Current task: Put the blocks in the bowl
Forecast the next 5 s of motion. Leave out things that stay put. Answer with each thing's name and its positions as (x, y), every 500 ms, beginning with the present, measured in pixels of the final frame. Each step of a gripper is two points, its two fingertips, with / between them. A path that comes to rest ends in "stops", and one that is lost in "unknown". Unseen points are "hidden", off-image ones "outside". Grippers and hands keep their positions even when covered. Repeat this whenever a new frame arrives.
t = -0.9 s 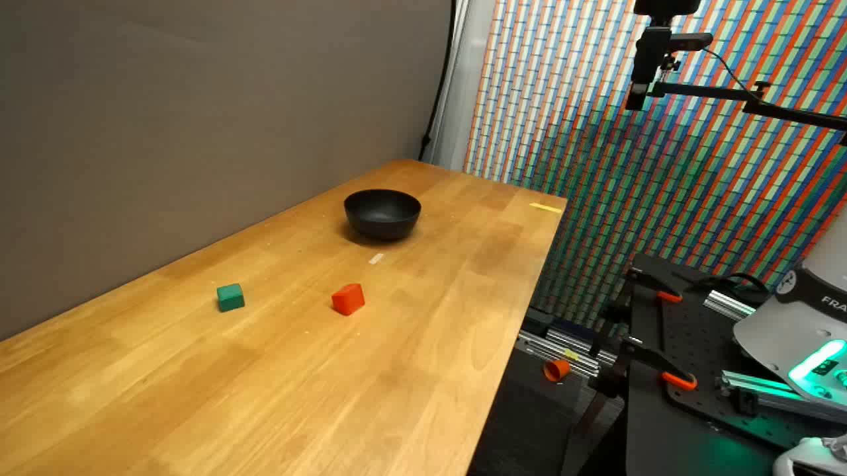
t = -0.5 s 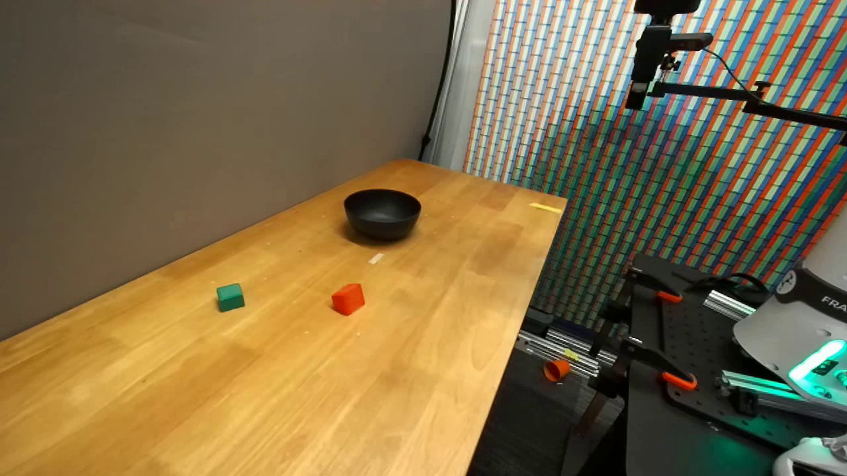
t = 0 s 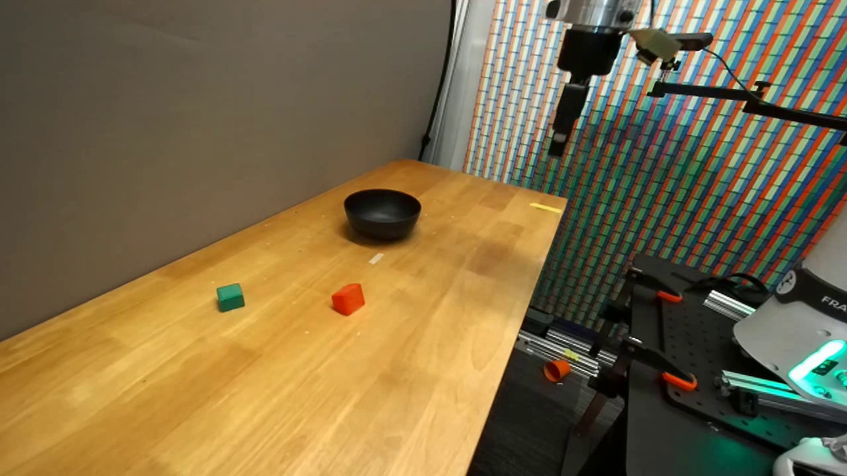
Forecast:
red block: (348, 299) (348, 299) (348, 299) (348, 299) (350, 298) (354, 287) (370, 227) (384, 214) stops
gripper: (560, 141)/(554, 156) (480, 203)/(472, 221) (418, 247)/(403, 269) (380, 281)/(357, 308) (362, 287)/(339, 316) (358, 286)/(345, 300) (374, 226)/(362, 240) (386, 179)/(374, 194) (383, 185)/(359, 211) (340, 226)/(316, 252) (299, 256)/(279, 285)

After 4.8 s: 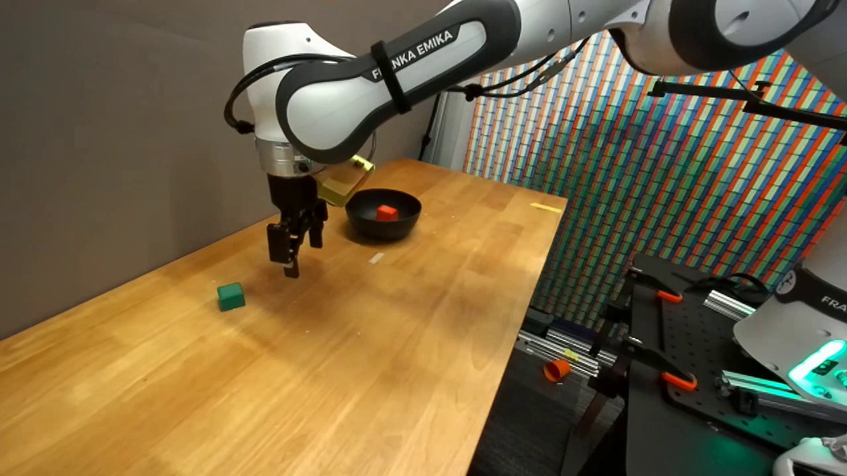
green block: (230, 297) (230, 297) (230, 297) (230, 297) (230, 297) (230, 297) (230, 297) (235, 291) (262, 254) (324, 196) hidden
gripper: (316, 247)/(294, 274) (279, 269)/(264, 301) (275, 299)/(281, 332) (278, 262)/(281, 294) (256, 245)/(253, 274) (235, 263)/(229, 293) (233, 276)/(230, 309) (232, 286)/(230, 310) (261, 250)/(258, 263) (331, 191)/(328, 202) (368, 174)/(363, 184)

